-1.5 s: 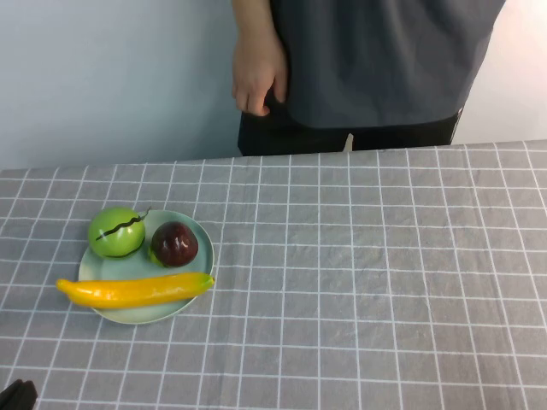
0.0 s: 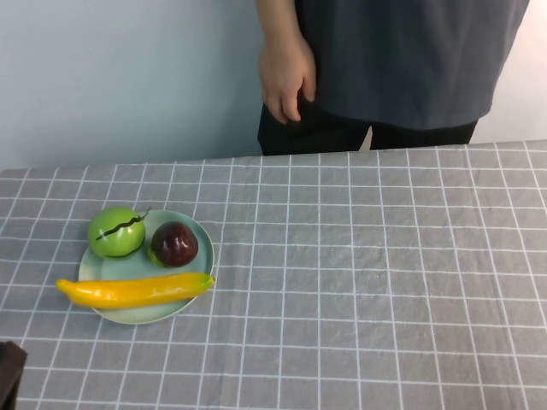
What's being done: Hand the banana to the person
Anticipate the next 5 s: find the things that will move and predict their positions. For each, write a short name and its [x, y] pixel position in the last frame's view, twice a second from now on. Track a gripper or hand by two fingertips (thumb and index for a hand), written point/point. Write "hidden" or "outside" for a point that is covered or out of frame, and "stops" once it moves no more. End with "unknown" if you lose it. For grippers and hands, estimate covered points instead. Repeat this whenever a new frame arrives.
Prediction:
yellow banana: [135, 291] [135, 291] [135, 291] [135, 291] [135, 291] [135, 291] [134, 291] [133, 291] [160, 233] [192, 161] [218, 105]
person's hand: [310, 99]/[297, 119] [303, 108]/[291, 126] [287, 104]/[276, 121] [292, 107]/[281, 123] [289, 107]/[278, 123] [291, 107]/[279, 124] [293, 108]/[280, 125] [292, 108]/[280, 125] [270, 102]/[265, 127] [243, 95]/[247, 131] [223, 92]/[232, 134]
robot's left gripper: outside [8, 341]/[8, 341] [88, 316]/[88, 316] [120, 280]/[120, 280] [115, 273]/[117, 288] [120, 269]/[119, 298] [127, 277]/[124, 305] [124, 283]/[123, 304] [141, 259]/[144, 283] [180, 99]/[196, 124] [202, 115]/[217, 138]

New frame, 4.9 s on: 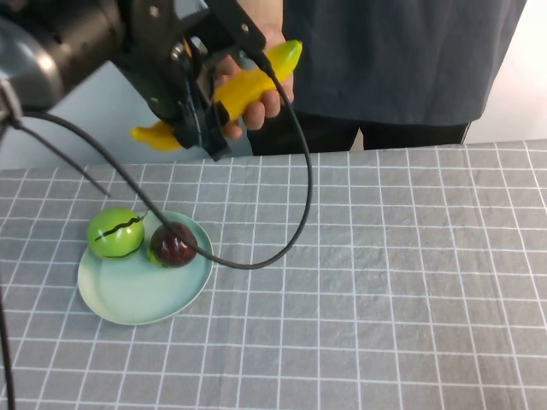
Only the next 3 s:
yellow banana: [219, 103] [216, 111] [221, 107] [223, 106] [226, 106] [230, 107] [233, 108]
person's hand: [221, 89]/[232, 133] [228, 102]/[231, 135] [233, 100]/[232, 132] [235, 100]/[233, 131] [238, 101]/[235, 131] [241, 102]/[239, 131] [244, 103]/[241, 132]
robot's left gripper: [207, 112]/[221, 135] [204, 119]/[219, 141] [178, 55]/[215, 86] outside [32, 196]/[33, 196] [55, 361]/[55, 361] [29, 348]/[29, 348]

